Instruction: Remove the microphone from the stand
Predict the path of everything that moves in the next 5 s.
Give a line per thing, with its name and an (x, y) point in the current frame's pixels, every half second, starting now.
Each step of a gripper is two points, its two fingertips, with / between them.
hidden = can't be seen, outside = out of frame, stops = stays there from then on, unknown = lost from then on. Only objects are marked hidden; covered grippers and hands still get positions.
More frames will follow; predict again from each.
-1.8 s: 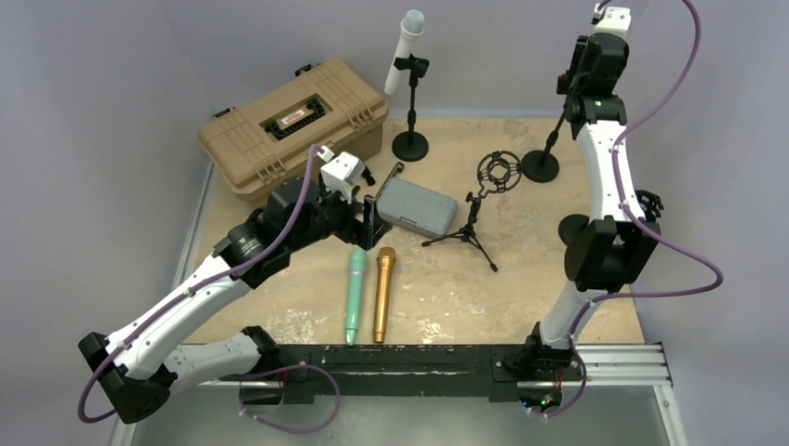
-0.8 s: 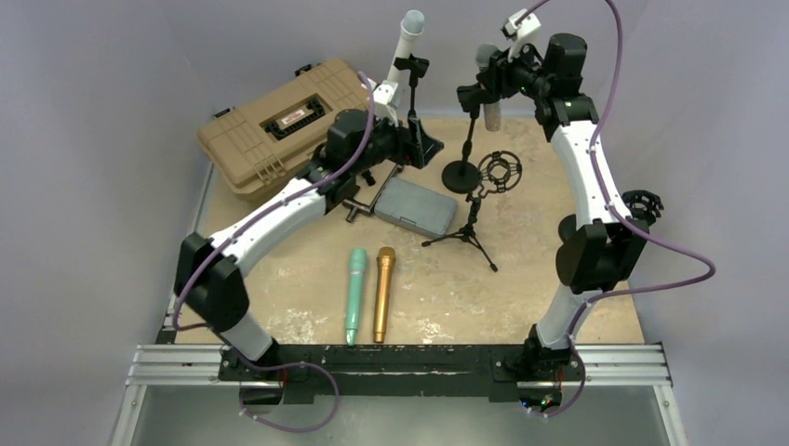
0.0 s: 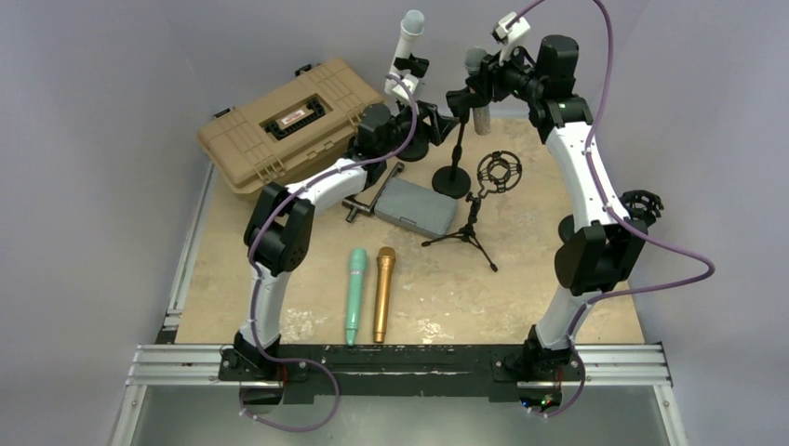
robot's left gripper: (438, 107)/(458, 120) (449, 97)/(466, 111) (452, 101)/(468, 114) (456, 102)/(468, 113) (457, 101)/(468, 110) (447, 103)/(470, 120) (448, 102)/(465, 115) (450, 99)/(463, 109) stops
robot's right gripper: (467, 80)/(478, 71) (467, 80)/(478, 71) (467, 80)/(478, 71) (468, 80)/(479, 71) (466, 80)/(477, 72) (465, 80)/(476, 72) (466, 80)/(477, 72) (466, 80)/(478, 72) (467, 84)/(479, 77) (487, 64)/(502, 62) (474, 61)/(487, 55)

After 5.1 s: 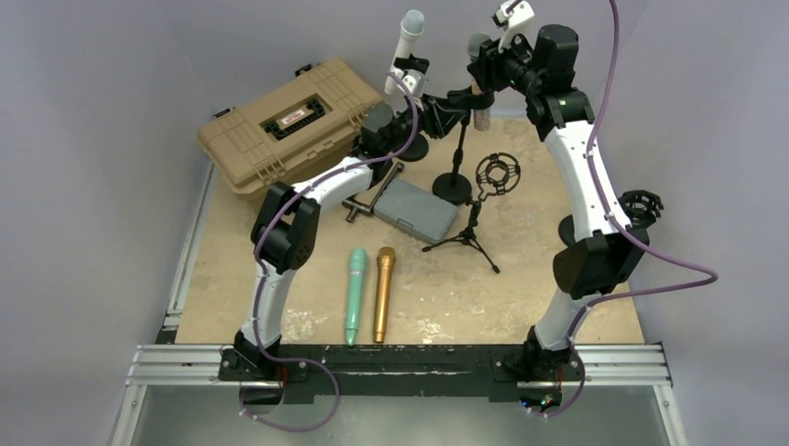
robot's left gripper: (455, 104)/(465, 111) (453, 102)/(463, 110) (457, 108)/(466, 117) (454, 108)/(463, 117) (453, 108)/(463, 118) (448, 108)/(469, 129) (456, 96)/(474, 116) (457, 105)/(474, 121) (463, 103)/(470, 110) stops
robot's right gripper: (472, 64)/(485, 56) (463, 61)/(475, 52) (466, 74)/(477, 64) (464, 72)/(476, 63) (464, 73)/(476, 64) (467, 69)/(479, 60) (468, 70)/(480, 61) (467, 70)/(480, 61) (468, 70)/(480, 61) (468, 57)/(480, 49) (487, 40)/(503, 35)

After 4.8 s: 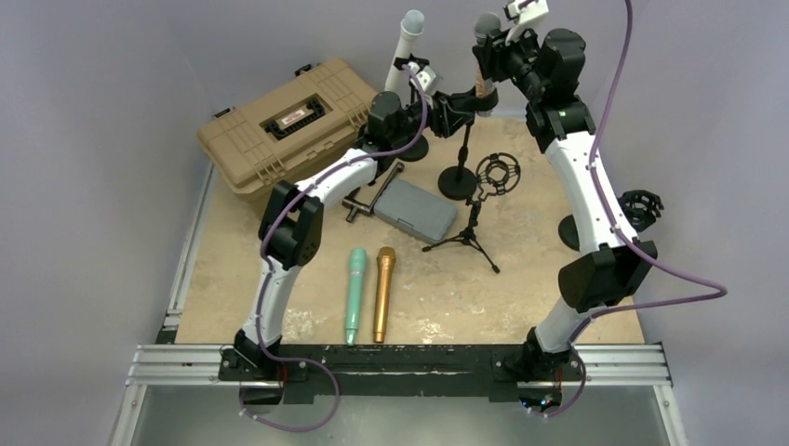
glittery microphone with silver head: (486, 64) (481, 72) (477, 75) (476, 73) (478, 73) (480, 71) (488, 50) (513, 33) (467, 93) (419, 220) (407, 291)
robot's left gripper: (462, 103)/(472, 113) (464, 98)/(473, 109) (462, 109)/(471, 121) (455, 107)/(471, 126) (457, 100)/(474, 119) (468, 109)/(473, 114) (465, 106)/(473, 115) (461, 103)/(474, 118) (418, 96)/(446, 115) (268, 122)/(316, 126) (270, 149)/(315, 156)
robot's right gripper: (479, 44)/(494, 37) (475, 44)/(489, 35) (463, 61)/(475, 50) (464, 61)/(476, 49) (464, 61)/(476, 49) (466, 60)/(478, 49) (476, 31)/(490, 21) outside (485, 59)/(499, 55) (366, 242)/(376, 239) (410, 262)/(423, 266)

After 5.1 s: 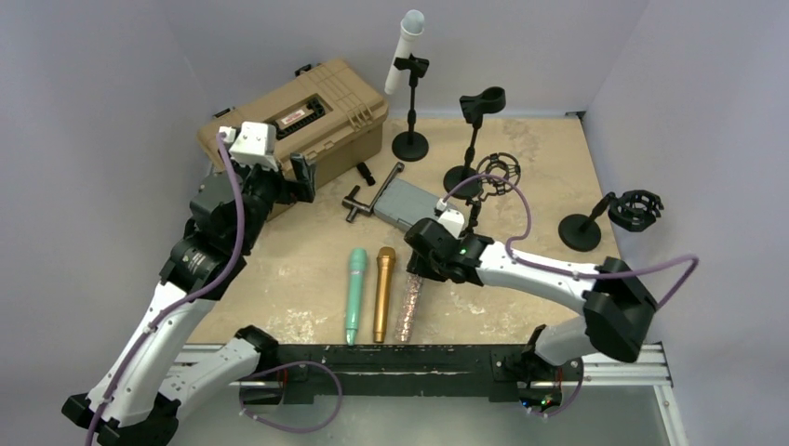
robot's left gripper: (269, 155)/(313, 161) (259, 155)/(303, 159) (259, 156)/(303, 160) (249, 158)/(294, 160) (254, 158)/(298, 160) (264, 158)/(307, 161) (269, 158)/(311, 162) (273, 159)/(314, 162) (274, 160)/(315, 164) (277, 161)/(318, 165) (281, 162)/(322, 166)
robot's right gripper: (411, 266)/(424, 269) (400, 264)/(412, 267) (390, 259)/(414, 263) (384, 186)/(417, 186) (487, 96)/(517, 110) (476, 96)/(496, 107) (475, 102)/(493, 111) (472, 107)/(492, 114) (470, 119)/(491, 126) (476, 102)/(503, 111) (457, 70)/(491, 74)

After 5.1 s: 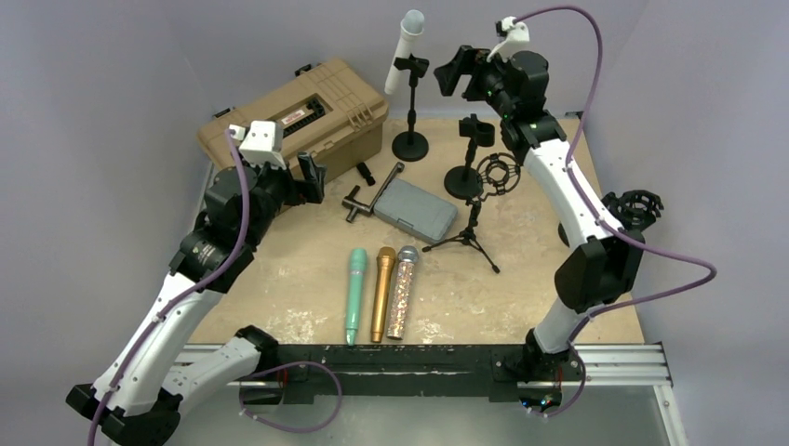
white microphone: (403, 52) (403, 52) (403, 52) (403, 52) (403, 52) (404, 50) (405, 50) (406, 51) (406, 51) (403, 50) (385, 41)
robot's left gripper: (282, 162)/(323, 167) (313, 166)/(352, 175) (361, 95)/(399, 105) (372, 44)/(406, 55) (384, 35)/(414, 49) (394, 34)/(416, 46) (409, 35)/(419, 43) (410, 36)/(421, 43) (411, 36)/(422, 44) (407, 36)/(418, 43) (384, 23)/(397, 27)
robot's right gripper: (437, 70)/(472, 70) (423, 86)/(453, 78) (428, 84)/(453, 73) (425, 90)/(448, 78) (423, 92)/(443, 81) (417, 86)/(438, 74) (416, 79)/(437, 66) (414, 79)/(432, 66) (413, 72)/(425, 63) (413, 71)/(420, 66) (419, 74)/(426, 68)

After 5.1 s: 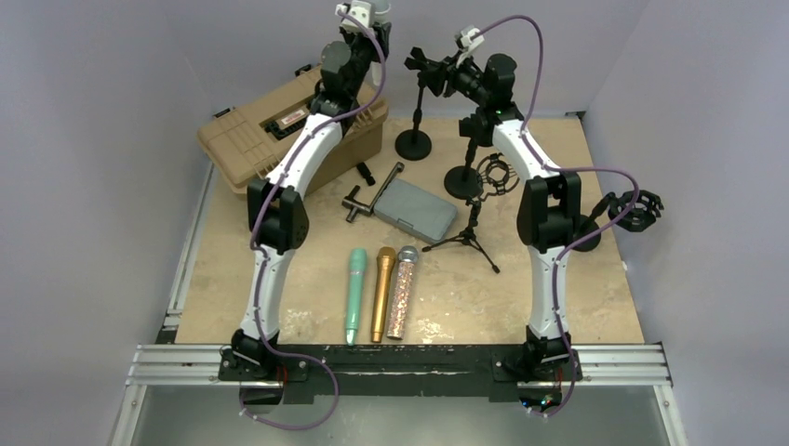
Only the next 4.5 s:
white microphone: (378, 37) (346, 22) (332, 110) (329, 169) (338, 194) (332, 241) (326, 269) (327, 279) stops
robot's left gripper: (375, 19)/(388, 23) outside (325, 97)/(339, 98) (328, 151)/(341, 154) (338, 175)/(350, 178) (333, 226)/(344, 227) (322, 258)/(334, 257) (322, 264)/(334, 262) (333, 266)/(345, 265) (324, 268)/(349, 266)
robot's right gripper: (420, 74)/(428, 68) (422, 70)/(431, 66) (419, 67)/(429, 63) (420, 94)/(430, 90) (417, 99)/(433, 94) (417, 96)/(448, 86) (418, 92)/(451, 83) (429, 119)/(462, 107) (436, 125)/(470, 113) (447, 139)/(482, 127)

